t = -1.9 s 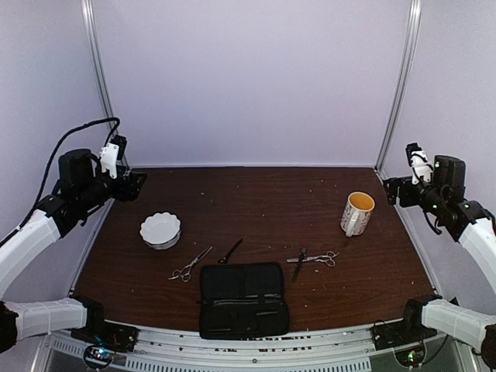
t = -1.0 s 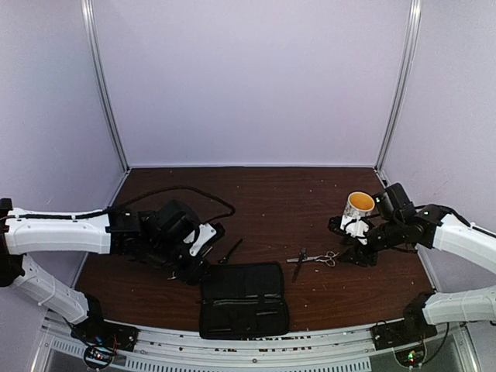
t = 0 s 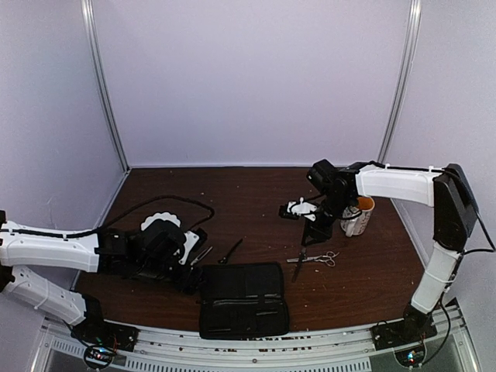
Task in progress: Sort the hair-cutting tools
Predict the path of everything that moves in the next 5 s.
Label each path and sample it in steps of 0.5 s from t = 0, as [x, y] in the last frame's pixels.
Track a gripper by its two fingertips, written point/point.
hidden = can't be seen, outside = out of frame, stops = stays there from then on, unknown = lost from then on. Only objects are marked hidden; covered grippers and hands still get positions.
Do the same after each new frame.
black hair clip with silver spring: [299, 264] [299, 264] [298, 265] [298, 267] [297, 267] [296, 268] [298, 266] [305, 253] [306, 247] [304, 242] [280, 246]
robot's left gripper: [191, 270]/[208, 280] [193, 268]/[210, 278] [194, 269]/[210, 279] [194, 269]/[210, 279] [194, 268]/[211, 278] [195, 268]/[212, 277] [198, 267]/[214, 276] [251, 230]/[266, 238] [295, 235]/[305, 241] [307, 241]/[309, 242] [287, 247]/[287, 247]
robot's right gripper: [303, 245]/[305, 236] [300, 251]/[303, 244] [302, 256]/[304, 250] [303, 253]/[304, 250] [302, 253]/[305, 247] [300, 253]/[301, 251] [302, 252]/[302, 251] [317, 237]/[317, 237] [321, 229]/[321, 229] [321, 225]/[321, 225] [323, 237]/[323, 224]

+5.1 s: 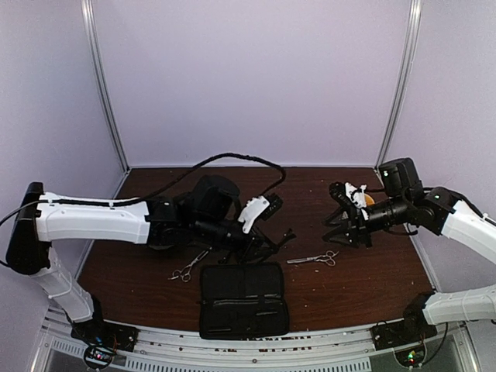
black hair clip with silver spring: [277, 246] [231, 270] hidden [277, 277] [276, 272] [266, 271] [258, 279] [256, 280] [255, 281] hidden hidden
robot's left gripper: [276, 249]/[276, 249] [229, 272]/[230, 272] [243, 280]/[243, 280] [274, 281]/[274, 281] [276, 274]/[276, 274] [266, 270]/[266, 270] [256, 278]/[256, 280] [252, 270]/[254, 283] [272, 256]/[277, 269] [273, 261]/[278, 275] [273, 267]/[276, 278]
robot's right gripper: [323, 239]/[324, 224] [311, 265]/[309, 253] [317, 267]/[315, 259] [344, 267]/[344, 259] [338, 270]/[338, 262] [337, 270]/[338, 261] [337, 270]/[337, 261] [337, 271]/[338, 262] [338, 268]/[339, 258] [339, 266]/[340, 255] [339, 265]/[341, 254]

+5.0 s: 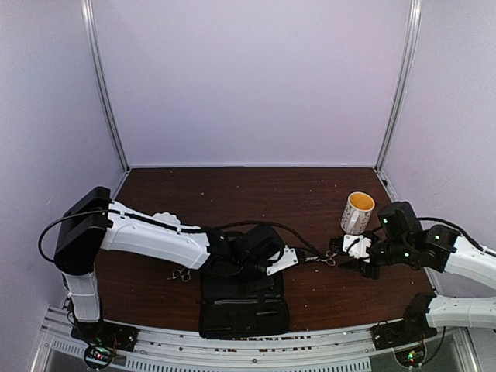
robot's left gripper: [272, 267]/[276, 278] [278, 269]/[280, 280] [273, 277]/[274, 283] [264, 275]/[264, 277] [260, 272]/[260, 273] [259, 269]/[259, 269] [254, 259]/[258, 271] [224, 219]/[231, 230] [232, 242]/[236, 248] [231, 247]/[233, 250] [228, 244]/[237, 254]

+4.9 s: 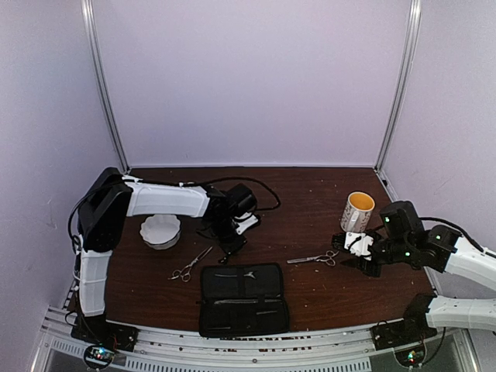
robot's left gripper: [231, 247]/[236, 252] [241, 187]/[256, 194] [277, 121]/[288, 106] [293, 106]/[299, 87] [267, 141]/[287, 134] [204, 194]/[232, 211] [168, 184]/[197, 202] [182, 205]/[202, 217] [191, 214]/[211, 225] [194, 219]/[213, 230] [197, 227]/[215, 237]
robot's right gripper: [341, 263]/[343, 252] [341, 263]/[343, 252] [340, 272]/[341, 261] [342, 274]/[343, 264] [343, 270]/[345, 259] [346, 259]/[348, 247] [328, 272]/[327, 260] [301, 300]/[298, 291] [291, 317]/[284, 306] [290, 326]/[282, 317] [296, 321]/[295, 320]

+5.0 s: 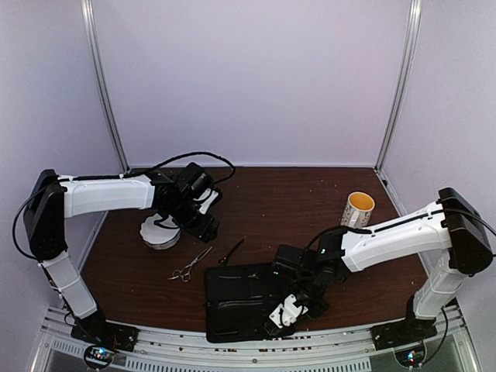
black hair clip with silver spring: [239, 277] [261, 276] [264, 274] [264, 274] [264, 274] [264, 274] [264, 274] [264, 274] [264, 274] hidden hidden
black hair clip: [231, 253] [231, 253] [231, 253] [231, 253] [230, 253] [222, 239] hidden hidden hidden hidden hidden
open black zip case: [249, 302] [273, 301] stops
robot's left gripper: [197, 226]/[215, 236] [212, 234]/[224, 242] [222, 237]/[229, 241] [223, 246]/[231, 251] [227, 252]/[230, 254] [226, 252]/[227, 253] [222, 240]/[223, 241] [235, 273]/[236, 273] [241, 283]/[241, 283] [240, 291]/[240, 291] [242, 287]/[242, 288]
robot's right gripper: [293, 320]/[293, 320] [319, 315]/[318, 315] [328, 311]/[320, 299] [336, 286]/[332, 271] [333, 270]/[334, 256] [332, 268]/[333, 254] [325, 265]/[327, 250] [310, 266]/[313, 253] [312, 272]/[315, 260] [314, 281]/[317, 270] [314, 285]/[316, 274]

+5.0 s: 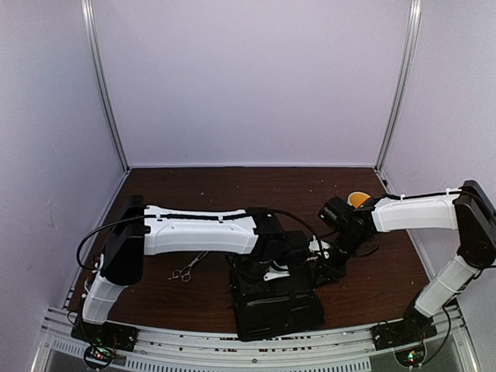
open black zip case: [275, 299] [278, 295] [282, 290] [286, 288] [292, 288] stops
robot's left gripper: [243, 287]/[243, 287] [250, 288]/[250, 288] [264, 285]/[264, 286] [277, 279]/[277, 280] [272, 261]/[277, 279] [259, 271]/[263, 280] [267, 277]/[270, 284] [274, 274]/[279, 283] [258, 252]/[266, 265] [248, 257]/[258, 263] [243, 257]/[252, 264]
robot's right gripper: [314, 285]/[316, 274] [314, 286]/[316, 275] [315, 285]/[317, 275] [316, 280]/[318, 269] [325, 269]/[328, 256] [332, 275]/[335, 261] [333, 284]/[336, 271] [333, 287]/[336, 274] [333, 283]/[336, 270] [331, 279]/[334, 266] [322, 262]/[323, 251]

